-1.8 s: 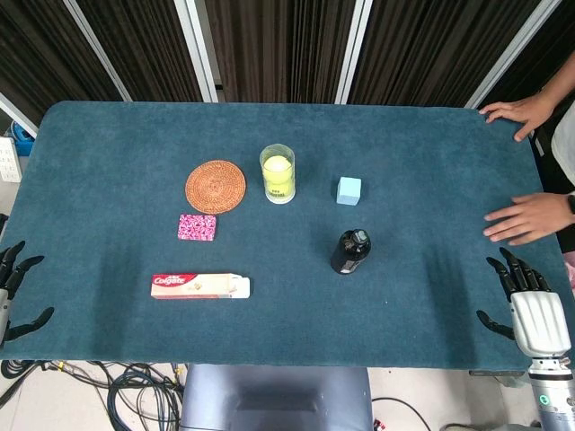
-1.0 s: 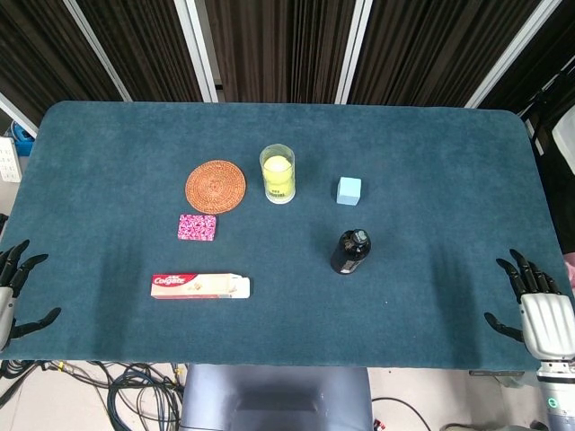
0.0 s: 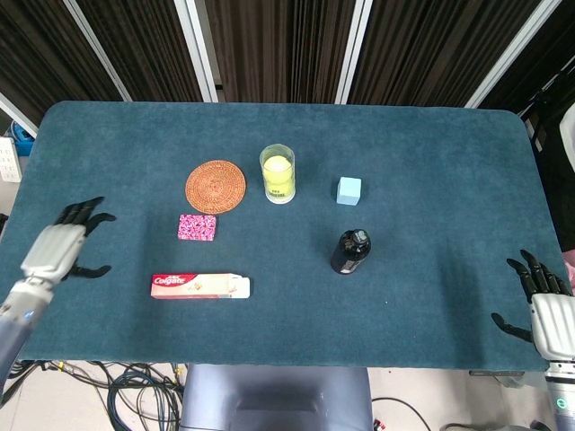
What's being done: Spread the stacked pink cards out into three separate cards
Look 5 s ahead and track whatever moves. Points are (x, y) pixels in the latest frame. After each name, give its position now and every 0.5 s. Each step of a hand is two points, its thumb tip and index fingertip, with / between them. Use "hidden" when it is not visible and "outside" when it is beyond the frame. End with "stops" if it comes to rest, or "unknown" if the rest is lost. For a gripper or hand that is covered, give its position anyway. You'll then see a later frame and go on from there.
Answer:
left robot hand: (111, 268)/(116, 218) (145, 255)/(153, 212) (175, 244)/(186, 207) (186, 242)/(195, 207) (189, 242)/(199, 211) (192, 242)/(202, 214) stops

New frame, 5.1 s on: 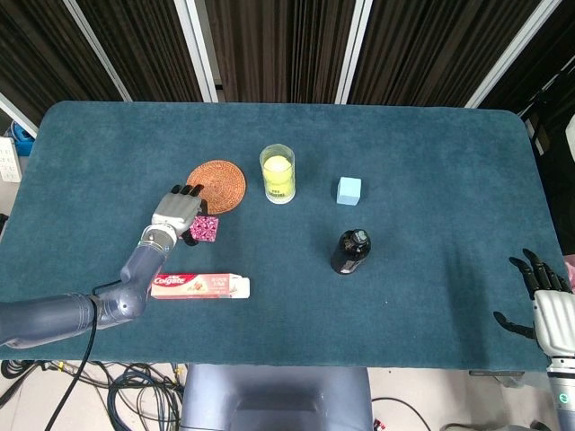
pink patterned card: (199, 227) (224, 230) (249, 246) (256, 252) stops
left robot hand: (196, 243)/(206, 215) (220, 246)/(230, 217) (246, 262)/(257, 233) (253, 269)/(264, 240) (254, 268)/(264, 238) (252, 270)/(263, 239) (252, 272)/(263, 239) (247, 265)/(259, 227) (204, 249)/(211, 212) (186, 240)/(192, 206) (195, 244)/(200, 215)
right robot hand: (494, 312)/(509, 258) (499, 312)/(517, 258) (502, 312)/(522, 257) stops

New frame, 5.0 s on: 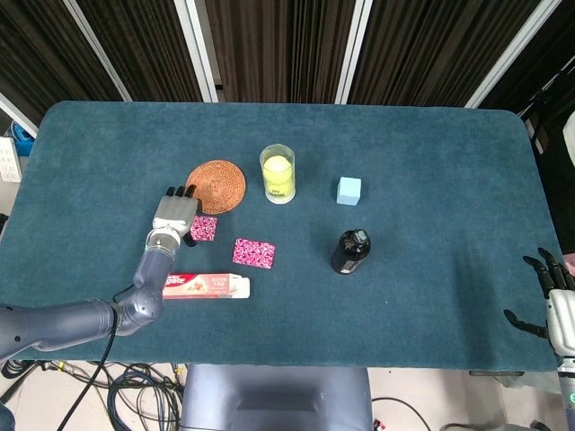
pink patterned card: (198, 227) (198, 227) (198, 227) (198, 227) (198, 227) (198, 226) (198, 226) (198, 223) (221, 217) (249, 216) (258, 221)
left robot hand: (195, 244)/(200, 215) (195, 244)/(201, 215) (195, 244)/(201, 215) (196, 244)/(201, 215) (196, 243)/(201, 215) (196, 242)/(201, 214) (195, 242)/(201, 214) (196, 239)/(202, 212) (217, 234)/(224, 205) (245, 233)/(251, 203) (254, 237)/(261, 207)

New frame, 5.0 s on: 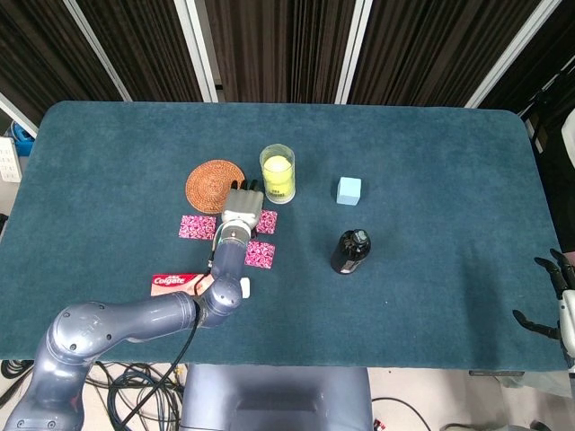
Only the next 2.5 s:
left robot hand: (254, 237)/(261, 207) (252, 237)/(258, 208) (252, 239)/(257, 210) (252, 239)/(258, 209) (230, 232)/(238, 193) (173, 224)/(182, 170)

